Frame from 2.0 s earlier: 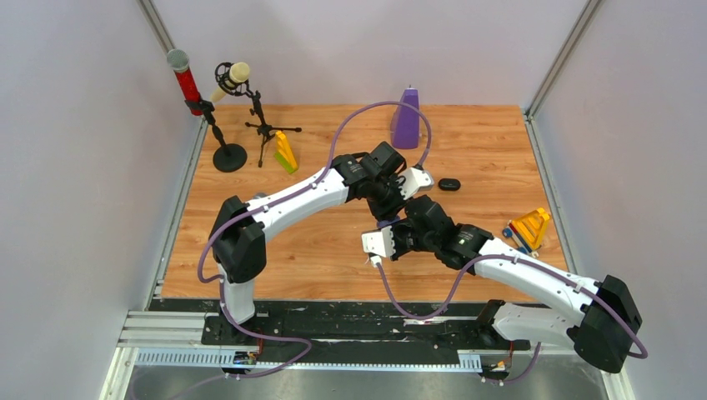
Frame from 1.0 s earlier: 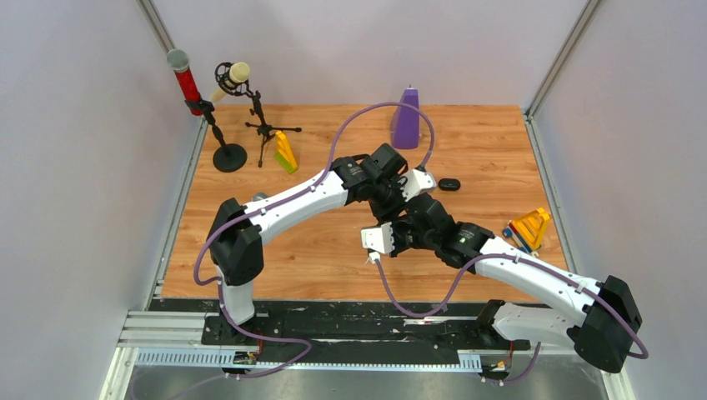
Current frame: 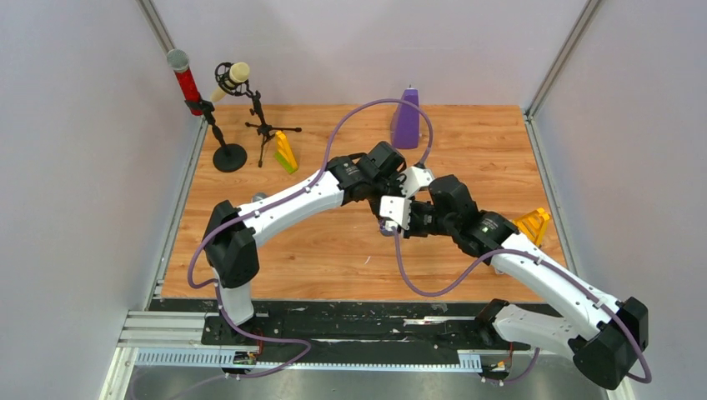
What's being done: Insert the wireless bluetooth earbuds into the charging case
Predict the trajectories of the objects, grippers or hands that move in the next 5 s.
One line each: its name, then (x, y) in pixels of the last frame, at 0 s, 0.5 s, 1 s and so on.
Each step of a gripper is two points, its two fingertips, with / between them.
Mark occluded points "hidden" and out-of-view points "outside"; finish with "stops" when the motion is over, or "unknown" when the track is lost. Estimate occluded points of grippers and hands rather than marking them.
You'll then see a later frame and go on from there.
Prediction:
lavender earbud charging case: (387, 228) (384, 222) (382, 215) (380, 208) hidden (353, 168) hidden (381, 206) (379, 210) (387, 211) hidden
robot's left gripper: (394, 212)/(396, 216) (391, 208)/(393, 212) (387, 201)/(390, 205) (383, 191)/(385, 194) (367, 167)/(369, 169) (360, 155)/(360, 157) (380, 177)/(381, 178) (383, 191)/(384, 192) (383, 198)/(384, 199) (385, 200)/(385, 201) (388, 204)/(389, 205)
robot's right gripper: (393, 220)/(393, 215) (387, 224)/(389, 219) (384, 216)/(386, 211) (383, 204)/(386, 199) (401, 210)/(403, 205) (417, 225)/(420, 220) (405, 227)/(407, 222) (390, 237)/(391, 224) (377, 252)/(373, 223) (371, 243)/(361, 213) (370, 236)/(359, 207)

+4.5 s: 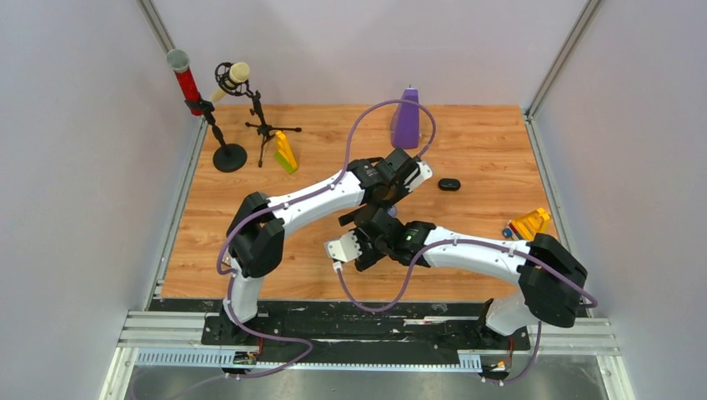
lavender earbud charging case: (388, 211) hidden hidden hidden (342, 138) hidden hidden hidden hidden hidden (371, 220)
robot's left gripper: (385, 201)/(386, 202) (388, 204)/(389, 205) (368, 178)/(368, 178) (350, 155)/(350, 155) (345, 132)/(345, 132) (357, 159)/(357, 159) (366, 210)/(367, 212) (367, 203)/(374, 216) (365, 197)/(374, 213) (361, 190)/(372, 208) (352, 181)/(367, 198)
robot's right gripper: (370, 241)/(360, 211) (371, 236)/(360, 207) (377, 264)/(365, 231) (413, 279)/(407, 243) (405, 243)/(415, 211) (416, 225)/(434, 200) (418, 219)/(437, 194) (419, 219)/(438, 194) (418, 219)/(437, 194) (418, 219)/(437, 194) (415, 221)/(432, 197)

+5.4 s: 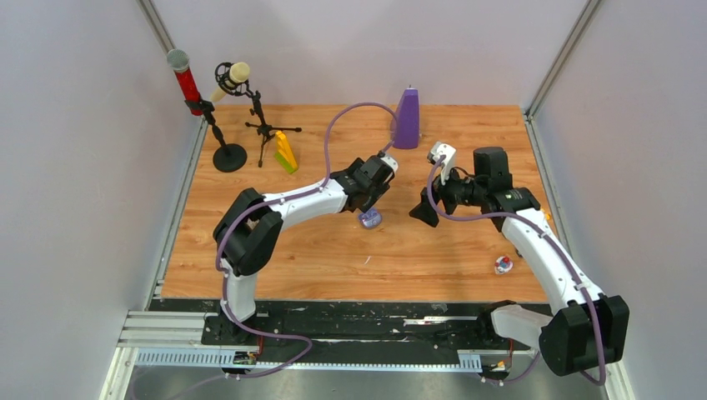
robot's left gripper: (345, 183)/(362, 198) (354, 191)/(369, 206) (353, 193)/(367, 208) (353, 196)/(366, 212) (350, 196)/(363, 211) (340, 190)/(355, 202) (350, 199)/(364, 209) (353, 203)/(367, 213) (351, 206)/(365, 215) (351, 204)/(366, 212) (348, 199)/(368, 208)
robot's right gripper: (410, 213)/(426, 190) (411, 214)/(428, 190) (406, 221)/(420, 201) (398, 225)/(411, 211) (397, 226)/(409, 213) (389, 237)/(395, 230) (377, 240)/(383, 232) (377, 233)/(383, 227) (377, 233)/(382, 228) (372, 226)/(377, 220) (383, 225)/(393, 214)

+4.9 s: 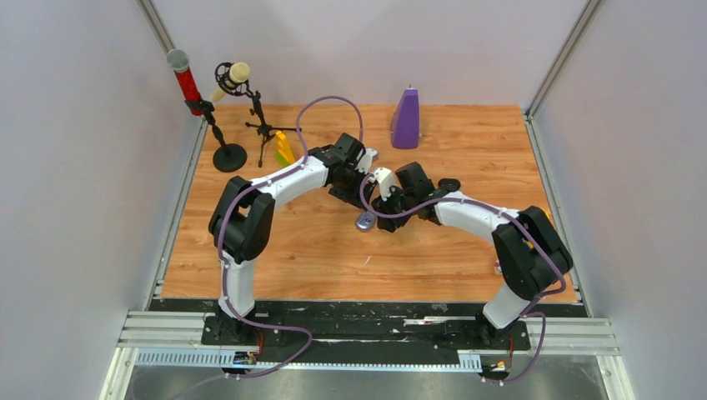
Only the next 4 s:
lavender earbud charging case: (366, 221) (366, 221) (362, 220) (360, 215) hidden hidden hidden hidden (333, 178)
robot's left gripper: (348, 200)/(367, 209) (357, 205)/(378, 219) (355, 211)/(371, 226) (357, 212)/(367, 223) (330, 174)/(337, 187) (327, 170)/(333, 182) (329, 171)/(337, 188) (318, 161)/(330, 184) (227, 181)/(262, 204)
robot's right gripper: (379, 226)/(386, 217) (407, 214)/(426, 190) (414, 218)/(435, 193) (415, 218)/(435, 194) (417, 215)/(438, 191) (418, 214)/(440, 190) (419, 213)/(441, 189) (424, 211)/(449, 184) (464, 202)/(505, 181)

